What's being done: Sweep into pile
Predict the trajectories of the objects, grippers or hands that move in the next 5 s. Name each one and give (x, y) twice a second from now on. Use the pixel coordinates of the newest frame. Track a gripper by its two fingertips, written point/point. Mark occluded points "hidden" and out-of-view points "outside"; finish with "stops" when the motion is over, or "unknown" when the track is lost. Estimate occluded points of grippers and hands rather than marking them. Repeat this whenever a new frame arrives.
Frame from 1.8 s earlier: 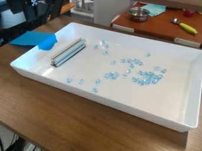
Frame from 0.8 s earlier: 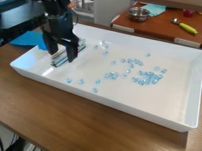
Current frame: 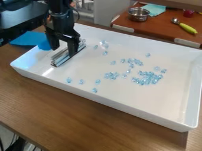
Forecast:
silver aluminum bar: (68, 52) (68, 51) (73, 47) (84, 48) (99, 54) (120, 60) (140, 64) (166, 72) (164, 62) (129, 52) (89, 53)
light blue beads: (131, 70) (131, 70) (131, 70) (131, 70) (133, 71) (136, 73) (144, 76) (163, 80) (171, 84) stops
black gripper: (55, 49)/(72, 56) (60, 51)/(69, 56) (65, 46)/(75, 50) (78, 47)/(87, 50) (95, 53)/(104, 56) (115, 59)/(125, 62) (135, 63)/(147, 66) (161, 70)/(173, 73) (159, 61)/(172, 63) (123, 51)/(134, 54) (82, 52)/(90, 57)

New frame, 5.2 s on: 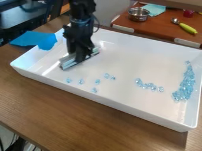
silver aluminum bar: (79, 58) (69, 60) (70, 67) (85, 72) (99, 77) (114, 82) (135, 87) (156, 88) (158, 79) (147, 65) (136, 50)
light blue beads: (172, 85) (172, 85) (172, 85) (172, 85) (173, 85) (173, 85) (176, 86) (182, 85) (183, 80) (183, 75) (182, 70)
white rectangular tray: (113, 73) (113, 73) (113, 73) (113, 73) (113, 73) (112, 73) (112, 73) (113, 72) (114, 69) (114, 66) (115, 63)
black gripper: (72, 56)/(80, 62) (61, 59)/(69, 65) (62, 66)/(71, 73) (78, 71)/(87, 77) (93, 77)/(104, 82) (109, 82)/(120, 87) (131, 86)/(143, 90) (148, 89)/(163, 92) (151, 81)/(165, 83) (140, 67)/(155, 68) (129, 52)/(144, 53)

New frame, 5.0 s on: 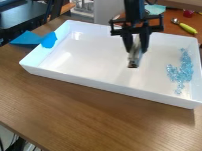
silver aluminum bar: (136, 50) (116, 68) (112, 74) (111, 76) (119, 78) (129, 80) (142, 83) (160, 87) (170, 88) (130, 55) (91, 53)
light blue beads: (182, 70) (182, 71) (180, 74) (178, 77) (179, 78) (181, 78) (182, 78) (183, 78) (184, 80) stops
white rectangular tray: (115, 63) (115, 64) (113, 65) (111, 67) (111, 68) (113, 68) stops
black gripper: (129, 52)/(144, 53) (111, 69)/(122, 72) (106, 74)/(118, 78) (106, 76)/(117, 80) (113, 78)/(125, 82) (123, 81)/(135, 85) (134, 85)/(147, 88) (152, 90)/(167, 93) (161, 93)/(177, 96) (123, 53)/(137, 55) (84, 51)/(95, 55)

